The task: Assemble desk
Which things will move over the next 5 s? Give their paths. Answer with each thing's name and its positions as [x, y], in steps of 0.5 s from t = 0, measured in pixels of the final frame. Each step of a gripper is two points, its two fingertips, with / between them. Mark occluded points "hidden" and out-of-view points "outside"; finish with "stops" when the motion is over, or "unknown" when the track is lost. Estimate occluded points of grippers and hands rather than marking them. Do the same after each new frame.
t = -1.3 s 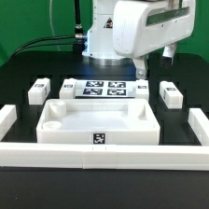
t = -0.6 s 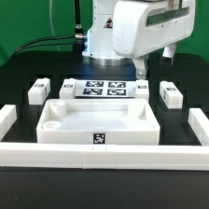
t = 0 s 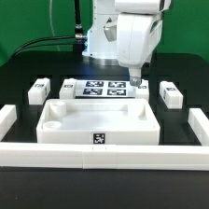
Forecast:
white square tabletop: [98, 120] [98, 120] [98, 120] [98, 120] [98, 120] [98, 121] [101, 121] [116, 125] [133, 127] [140, 128] [140, 128]
gripper: [137, 83]/[144, 72] [117, 90]/[116, 79] [110, 95]/[109, 83] [113, 113]/[110, 100] [112, 115]/[110, 102] [111, 109]/[111, 108] [111, 109]/[110, 108] [126, 113]/[126, 112] [148, 118]/[147, 117] [149, 122]/[147, 114] [142, 113]/[141, 101]

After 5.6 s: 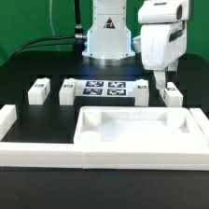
white table leg: [171, 94] [171, 94] [171, 94] [171, 94] [171, 94] [171, 94] [171, 94] hidden hidden hidden [173, 87]
gripper: [163, 87]/[171, 80] [159, 87]/[174, 80] [161, 83]/[189, 79] [162, 84]/[192, 81] [162, 84]/[191, 83] [160, 83]/[189, 83] [158, 90]/[187, 90] [158, 97]/[186, 97] [160, 100]/[188, 100] [170, 101]/[184, 101] [171, 96]/[183, 95]

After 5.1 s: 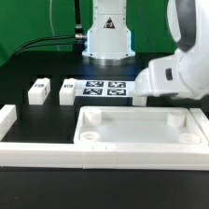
white table leg: [173, 87] [174, 80] [176, 72] [179, 69] [181, 64] [186, 71] [190, 73] [192, 84] [193, 87] [198, 95] [202, 97]
gripper: [170, 89]/[183, 88] [169, 76]/[183, 74] [173, 72]/[187, 69] [177, 72]/[191, 70] [180, 51]/[196, 49] [180, 55]/[198, 53] [183, 54]/[202, 52] [187, 63]/[206, 61] [188, 70]/[207, 68] [193, 75]/outside [201, 77]/outside

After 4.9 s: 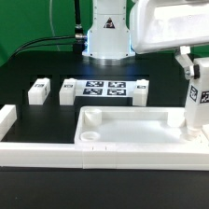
white table leg: [201, 97] [204, 97] [199, 99] [200, 104] [199, 105] [197, 105] stops
gripper: [199, 77]/outside [200, 77]/outside [195, 79]/outside [197, 84]/outside [195, 87]/outside [183, 89]/outside [189, 72]/outside [189, 77]/outside [179, 80]/outside [183, 82]/outside [182, 83]/outside

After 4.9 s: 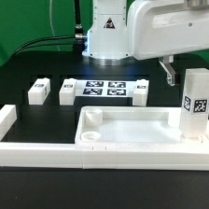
gripper: [180, 83]/outside [193, 82]/outside [192, 81]/outside [190, 79]/[207, 79] [195, 78]/outside [187, 76]/outside [183, 79]/outside [185, 80]/outside [192, 81]/outside [194, 81]/outside [187, 80]/[207, 80]

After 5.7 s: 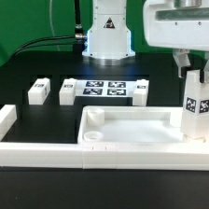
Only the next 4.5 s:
gripper: [192, 78]/[206, 81] [193, 78]/[207, 81] [184, 77]/outside [181, 81]/outside [179, 88]/outside [190, 86]/[207, 84] [188, 84]/[207, 84] [192, 82]/[207, 86] [194, 82]/[207, 86] [183, 84]/outside

